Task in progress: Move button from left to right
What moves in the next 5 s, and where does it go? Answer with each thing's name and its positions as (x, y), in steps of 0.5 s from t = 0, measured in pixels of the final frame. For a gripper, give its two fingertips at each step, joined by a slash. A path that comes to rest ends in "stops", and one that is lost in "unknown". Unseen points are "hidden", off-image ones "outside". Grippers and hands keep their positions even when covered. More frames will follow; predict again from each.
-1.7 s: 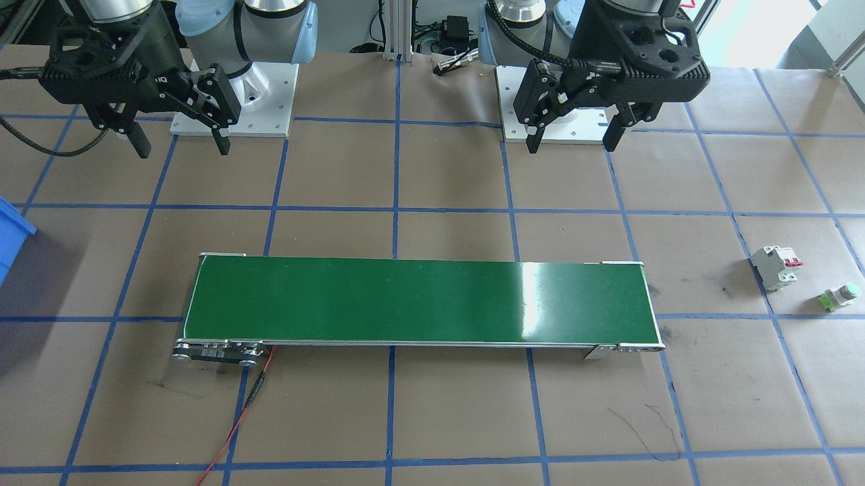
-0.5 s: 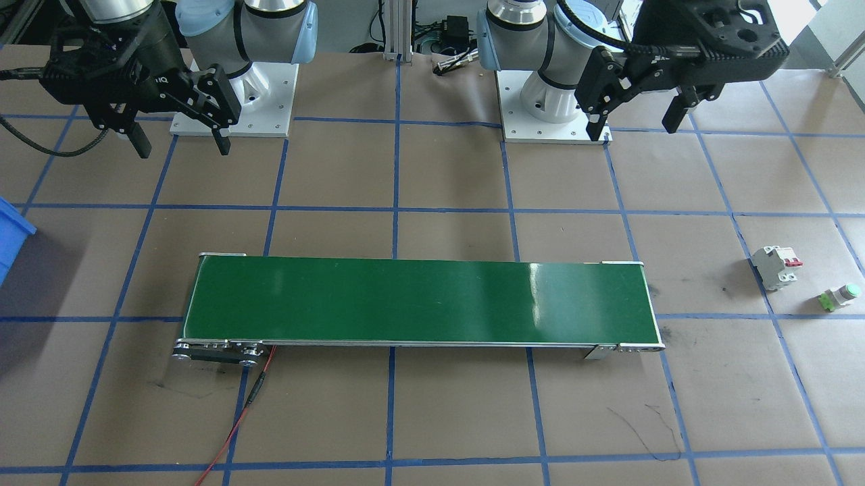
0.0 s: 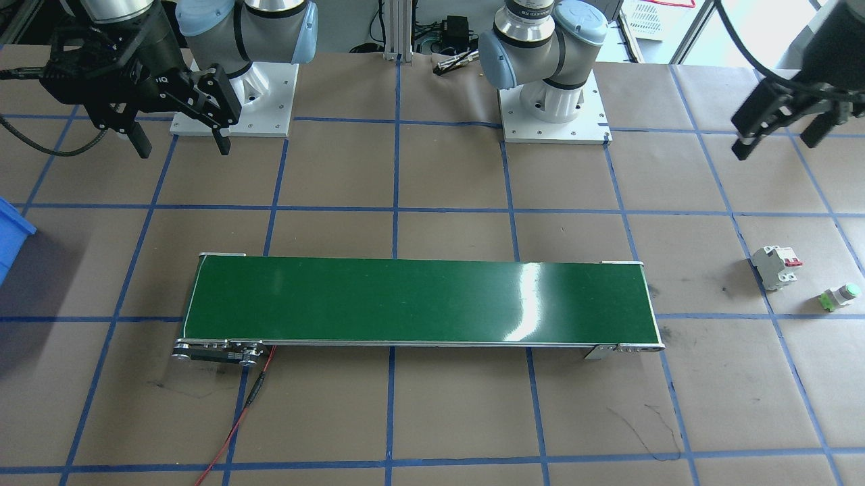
right gripper: (739, 159)/(808, 147) outside outside (854, 263)/(864, 253) (844, 281)/(863, 266) (834, 297)/(862, 277) (828, 293)/(859, 281) (821, 293)/(856, 287) (820, 298)/(852, 292) outside outside

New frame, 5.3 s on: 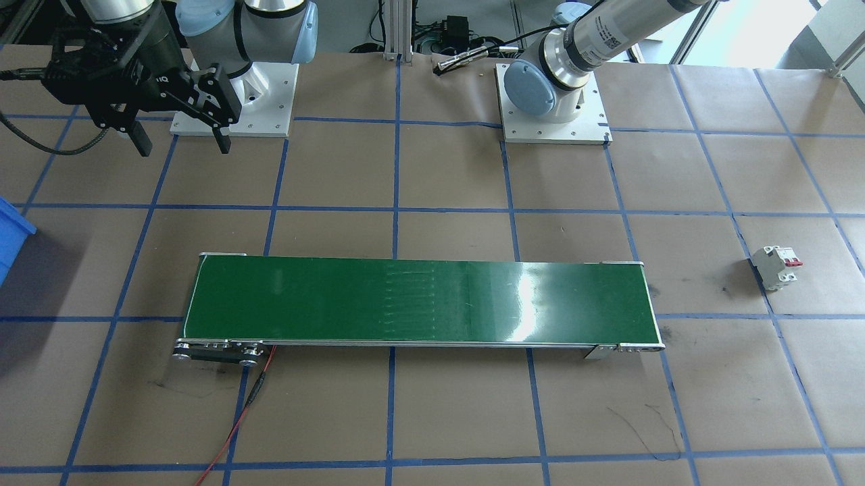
green push button: hidden hidden hidden hidden (646, 249) (631, 266) (621, 277) (615, 280) (589, 280) (556, 279) (521, 279)
left gripper: (146, 157)/(226, 154) (146, 157)/(226, 154) (146, 157)/(226, 154) (146, 157)/(226, 154) (146, 157)/(226, 154) (146, 157)/(226, 154) (146, 157)/(226, 154) (146, 157)/(226, 154) (154, 160)/(231, 157) (165, 166)/(238, 163) (200, 211)/(258, 211)
right gripper: outside outside outside outside (643, 264)/(647, 238) (631, 279)/(634, 254) (623, 289)/(624, 264) (619, 292)/(619, 267) (620, 298)/(614, 263) (623, 305)/(610, 258) (621, 296)/(622, 251)

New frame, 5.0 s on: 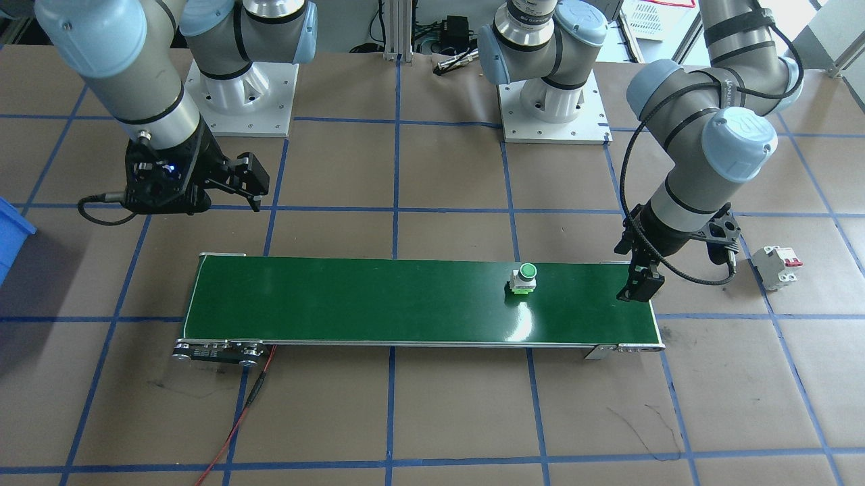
green push button: (523, 279) (487, 279) (451, 278) (416, 277) (378, 276) (340, 275) (302, 275) (265, 278) (228, 281) hidden hidden
left gripper: (199, 211)/(257, 211) (214, 226)/(270, 223) (225, 237)/(281, 232) (228, 238)/(284, 234) (249, 244)/(302, 240) (267, 259)/(317, 255) (278, 278)/(324, 274) (247, 283)/(285, 278) (214, 287)/(244, 280) outside outside
right gripper: (622, 298)/(618, 252) (617, 265)/(688, 234) (607, 233)/(719, 213) (584, 206)/(663, 185) (574, 193)/(641, 172) (575, 190)/(641, 168) (576, 186)/(642, 165) stops

